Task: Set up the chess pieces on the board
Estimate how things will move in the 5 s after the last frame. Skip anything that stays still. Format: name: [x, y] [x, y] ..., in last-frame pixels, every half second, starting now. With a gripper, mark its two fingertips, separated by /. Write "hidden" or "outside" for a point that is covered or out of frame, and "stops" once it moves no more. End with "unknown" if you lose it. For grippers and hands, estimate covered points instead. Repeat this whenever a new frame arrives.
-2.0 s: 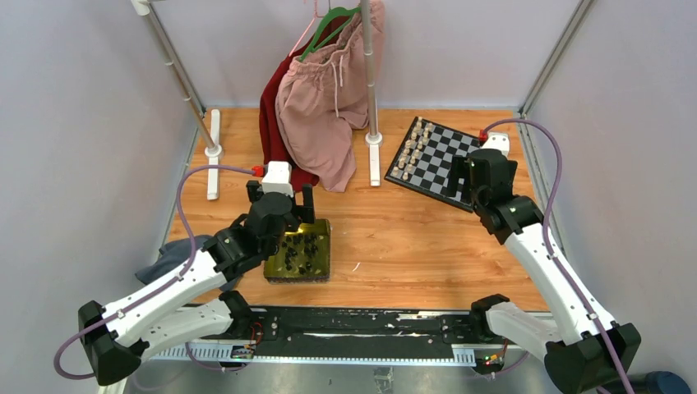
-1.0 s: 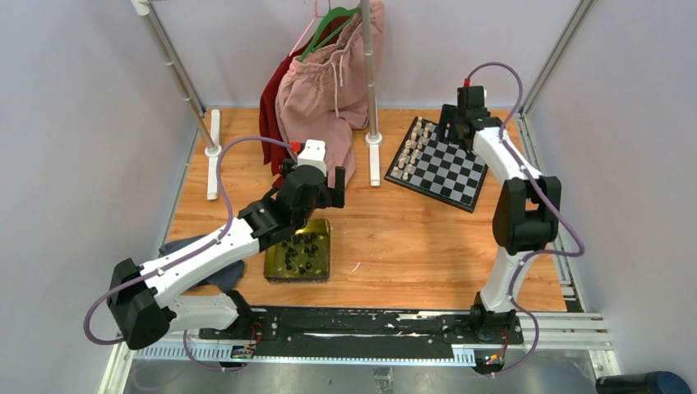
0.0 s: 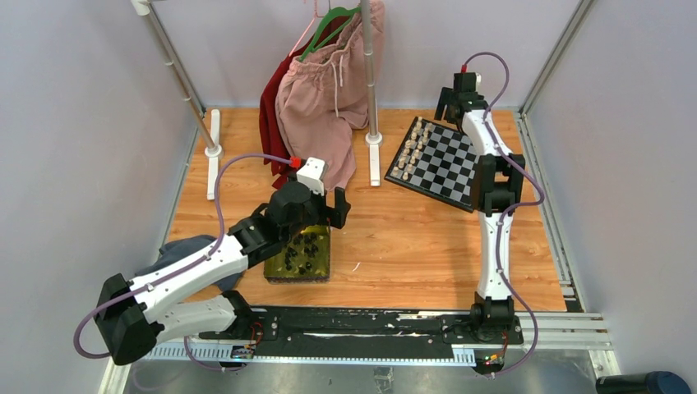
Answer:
chessboard with white pieces: [441, 162] [441, 162] [441, 162] [441, 162] [440, 164] [440, 167] [439, 172] [437, 181] [434, 195] [434, 218] [433, 227]
left gripper: [292, 178]/[341, 188] [295, 182]/[342, 194] [296, 183]/[343, 195] [296, 183]/[343, 196] [293, 187]/[340, 198] [291, 190]/[337, 200] [289, 192]/[336, 202] [286, 193]/[334, 202] [283, 194]/[331, 202] [280, 198]/[328, 204] [277, 201]/[325, 207]
right gripper: [436, 119]/[476, 124] [433, 114]/[471, 122] [432, 119]/[468, 127] [431, 121]/[467, 129] [432, 123]/[468, 132] [432, 127]/[468, 136] [432, 131]/[468, 140] [430, 138]/[466, 148] [426, 150]/[462, 160] [424, 169]/[461, 179] [421, 185]/[459, 195]

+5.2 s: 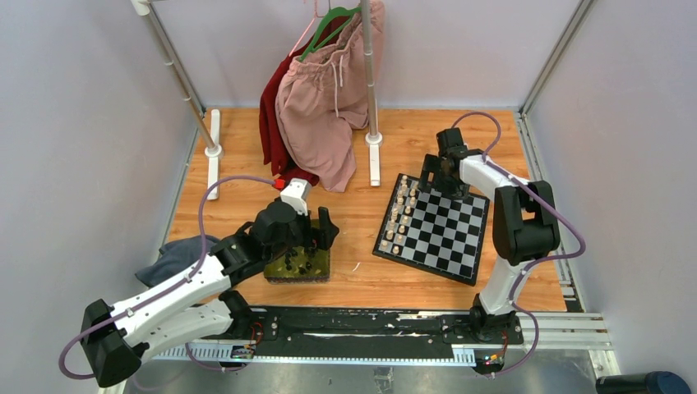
chessboard with white pieces: [432, 227] [432, 227] [432, 227] [432, 227] [432, 230] [431, 233] [429, 237] [428, 238] [428, 238] [428, 238] [422, 237]
left gripper: [276, 201]/[323, 208] [272, 204]/[320, 210] [273, 207]/[320, 212] [278, 208]/[324, 214] [282, 208]/[327, 214] [287, 207]/[330, 214] [294, 205]/[336, 214] [304, 203]/[343, 213] [317, 200]/[353, 210] [327, 197]/[361, 207] [328, 196]/[361, 206]
right gripper: [420, 190]/[458, 200] [421, 179]/[461, 187] [426, 178]/[465, 187] [428, 179]/[466, 188] [428, 182]/[465, 192] [433, 183]/[470, 194] [444, 181]/[480, 193] [460, 195]/[490, 208] [480, 227]/[498, 241] [478, 240]/[495, 252] [471, 240]/[491, 253]

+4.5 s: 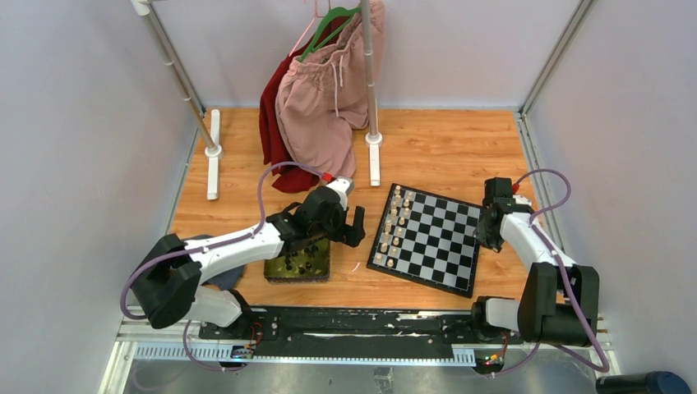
chessboard with white pieces: [428, 238] [422, 237] [416, 236] [413, 235] stops
left gripper: [327, 197]/[360, 207] [328, 196]/[361, 206] [329, 195]/[361, 205] [321, 192]/[356, 201] [306, 188]/[346, 196] [287, 199]/[331, 203] [290, 234]/[320, 234] [294, 257]/[313, 253] [298, 253]/[313, 249] stops
right gripper: [478, 239]/[495, 251] [472, 240]/[491, 253] [466, 241]/[487, 255] [464, 237]/[486, 252] [466, 229]/[490, 245] [465, 222]/[490, 239] [463, 224]/[488, 239] stops

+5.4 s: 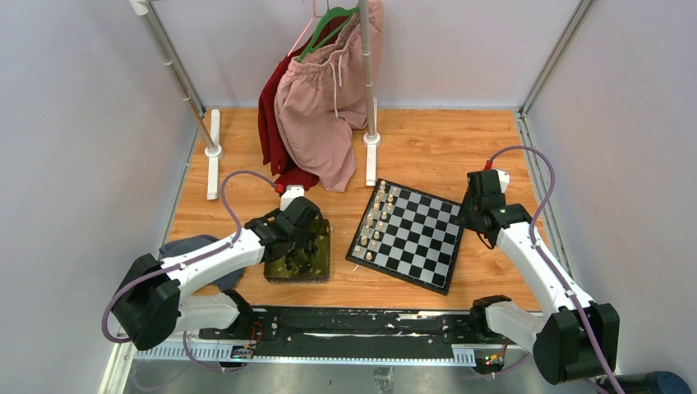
left gripper: [300, 248]/[311, 245] [302, 247]/[311, 244] [304, 246]/[311, 243] [304, 246]/[311, 243] [298, 236]/[305, 232] [348, 235]/[355, 231] [401, 234]/[407, 230] [433, 239]/[440, 235] [445, 239]/[452, 235] [445, 244]/[452, 241] [444, 247]/[452, 244]
right gripper: [458, 224]/[484, 236] [457, 223]/[482, 235] [456, 222]/[481, 235] [456, 222]/[481, 235] [456, 222]/[482, 235] [470, 220]/[494, 235] [485, 219]/[506, 234] [491, 219]/[511, 236] [492, 219]/[512, 237] stops

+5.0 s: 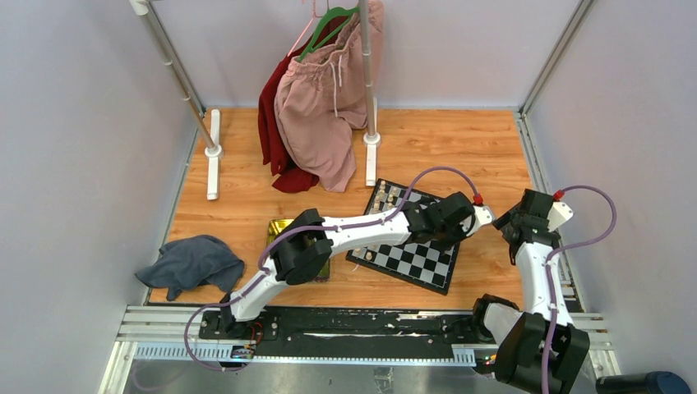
left gripper: [444, 247]/[451, 244] [444, 249]/[463, 241] [444, 250]/[476, 238] [442, 246]/[473, 228] [374, 235]/[392, 227] [319, 235]/[333, 232] [303, 239]/[316, 235] stops

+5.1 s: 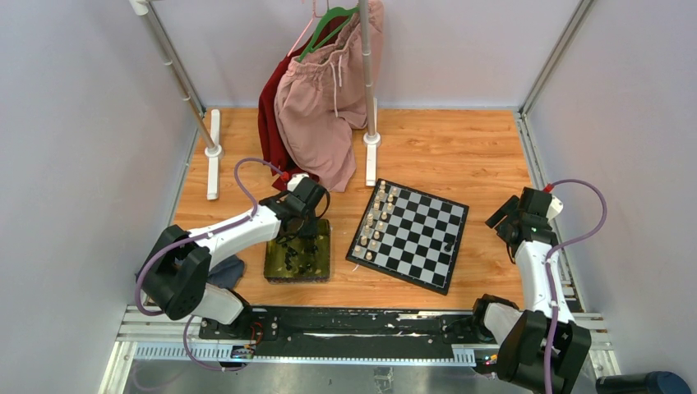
left gripper: [306, 239]/[317, 236] [308, 241]/[316, 237] [308, 236]/[316, 233] [322, 216]/[330, 212] [394, 217]/[400, 212] [419, 224]/[426, 220] [445, 232]/[451, 228] [449, 238]/[455, 235] stops
right gripper: [486, 224]/[506, 242] [486, 224]/[506, 242] [486, 224]/[506, 242] [486, 224]/[507, 241] [488, 223]/[508, 240] [491, 222]/[510, 239] [494, 221]/[513, 239] [496, 220]/[514, 237] stops

